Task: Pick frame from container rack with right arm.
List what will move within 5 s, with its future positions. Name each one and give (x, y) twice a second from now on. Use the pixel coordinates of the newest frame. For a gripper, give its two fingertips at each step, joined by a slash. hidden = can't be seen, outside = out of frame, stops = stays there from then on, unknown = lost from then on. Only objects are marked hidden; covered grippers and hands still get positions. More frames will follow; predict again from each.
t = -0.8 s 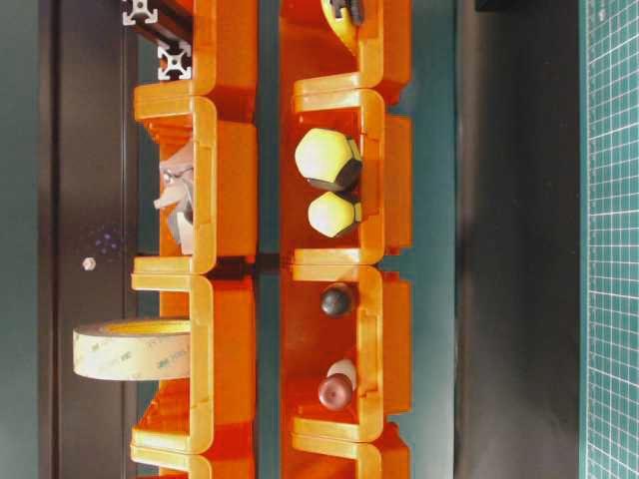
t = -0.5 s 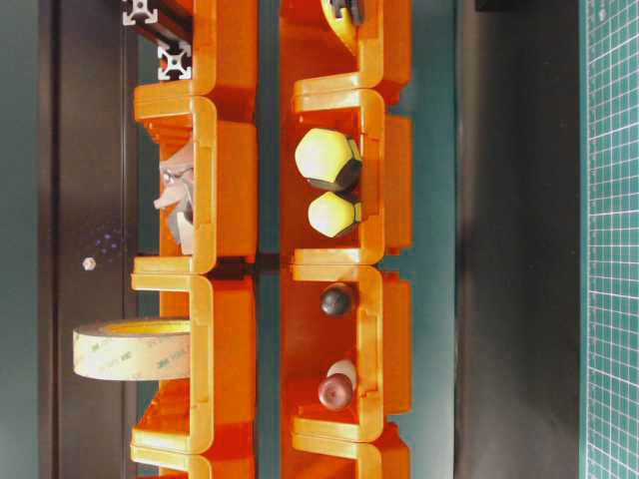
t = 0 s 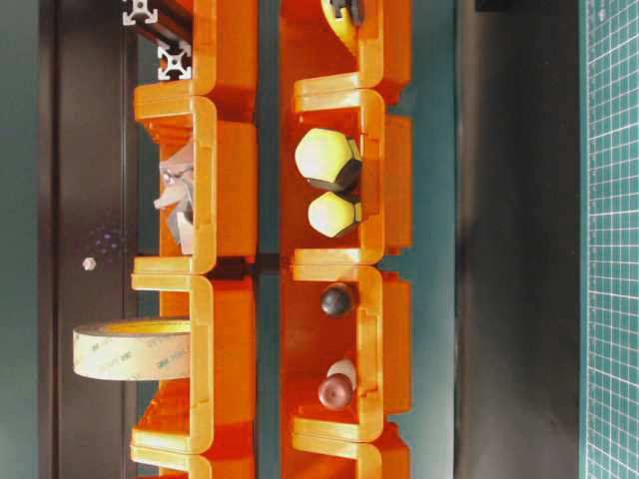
black aluminium extrusion frame: (168, 27) (168, 27) (168, 27) (168, 27) (168, 27) (158, 26) (110, 23) (85, 40) (145, 136) (441, 195) (549, 238)
black robot gripper: outside outside outside outside outside (110, 30)/(200, 22) outside outside outside (332, 70)/(407, 24) (476, 160)/(535, 121)

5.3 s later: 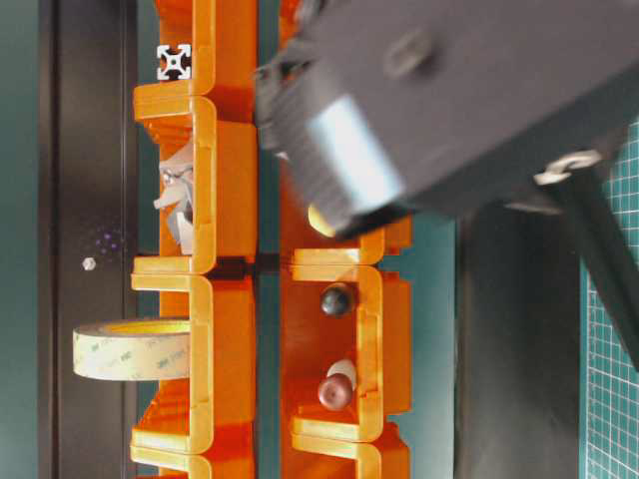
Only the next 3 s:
black aluminium extrusion frame: (610, 261) (631, 269) (636, 322) stops
black robot gripper: (557, 211)/(607, 176) (621, 225)/(637, 195) outside outside outside outside outside

